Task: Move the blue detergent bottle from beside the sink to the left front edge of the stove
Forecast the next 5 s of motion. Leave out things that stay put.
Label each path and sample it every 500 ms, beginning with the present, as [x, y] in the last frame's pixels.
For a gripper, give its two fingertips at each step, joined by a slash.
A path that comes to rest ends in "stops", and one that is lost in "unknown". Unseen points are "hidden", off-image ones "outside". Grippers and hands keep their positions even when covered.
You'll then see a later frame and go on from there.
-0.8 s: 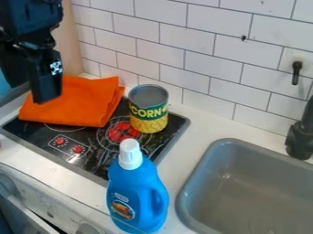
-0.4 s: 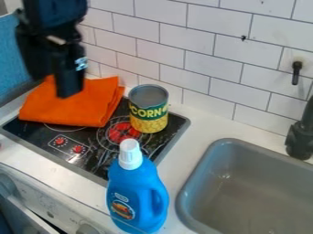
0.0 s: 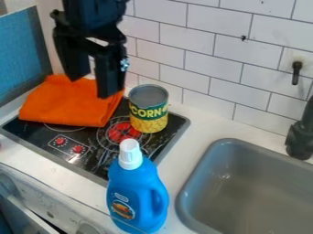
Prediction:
blue detergent bottle: [137, 190] [137, 190] [137, 190] [138, 190] [140, 192] [135, 175] [96, 125] [41, 110] [6, 99] [18, 115] [9, 126]
black robot gripper: [78, 77]/[110, 95] [99, 101]/[136, 122] [106, 125]/[143, 147] [111, 141]/[147, 163] [122, 159]/[152, 176] [113, 143]/[140, 155] [60, 85]/[83, 96] outside outside [0, 86]/[7, 97] [0, 91]/[0, 102]

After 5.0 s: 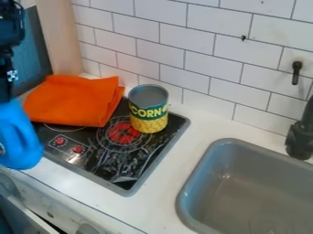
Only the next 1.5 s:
blue detergent bottle: [9, 126] [10, 129] [11, 133] [12, 136]
black robot gripper: [0, 91]/[0, 102] [0, 97]/[2, 108] [0, 102]/[3, 114] [0, 108]/[5, 120]

